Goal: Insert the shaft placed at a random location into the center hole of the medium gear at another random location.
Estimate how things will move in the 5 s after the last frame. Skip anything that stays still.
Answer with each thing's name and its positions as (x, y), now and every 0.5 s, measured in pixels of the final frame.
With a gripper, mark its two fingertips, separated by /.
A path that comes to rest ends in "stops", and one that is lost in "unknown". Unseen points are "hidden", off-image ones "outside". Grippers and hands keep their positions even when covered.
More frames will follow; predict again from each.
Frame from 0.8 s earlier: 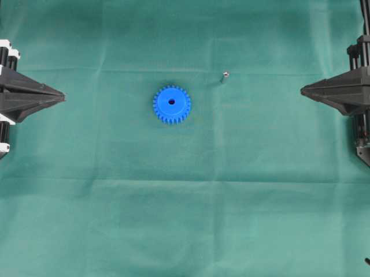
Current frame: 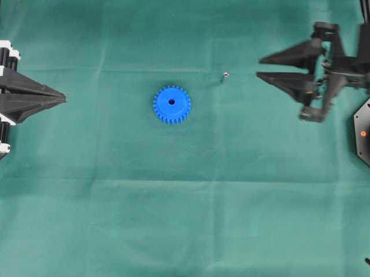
small metal shaft: (224, 77) (224, 77) (224, 77) (224, 77) (220, 76) (215, 75) (198, 81) (171, 92) (172, 97) (172, 99) (172, 101)
robot's left gripper: (47, 85)/(47, 90) (50, 87)/(49, 91) (52, 89)/(51, 93) (54, 90)/(53, 94) stops
robot's right gripper: (253, 76)/(256, 56) (221, 78)/(231, 47) (217, 84)/(227, 57) (222, 75)/(224, 71) (220, 71)/(222, 66) (217, 67)/(219, 62) (192, 81)/(193, 76) (165, 89)/(166, 84) (166, 97)/(167, 92) (167, 97)/(168, 92) (168, 100)/(169, 95)

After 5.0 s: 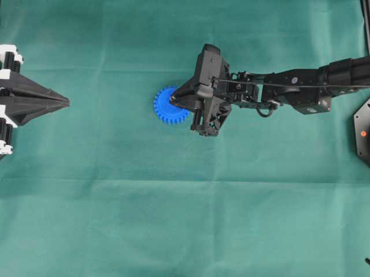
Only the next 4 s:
robot's right gripper: (168, 100)/(169, 95) (166, 101)/(167, 96) (166, 101)/(167, 96) (163, 116)/(168, 85) (163, 112)/(168, 81) (166, 100)/(172, 64) (171, 102)/(176, 66) (201, 104)/(206, 67) (224, 103)/(229, 65)

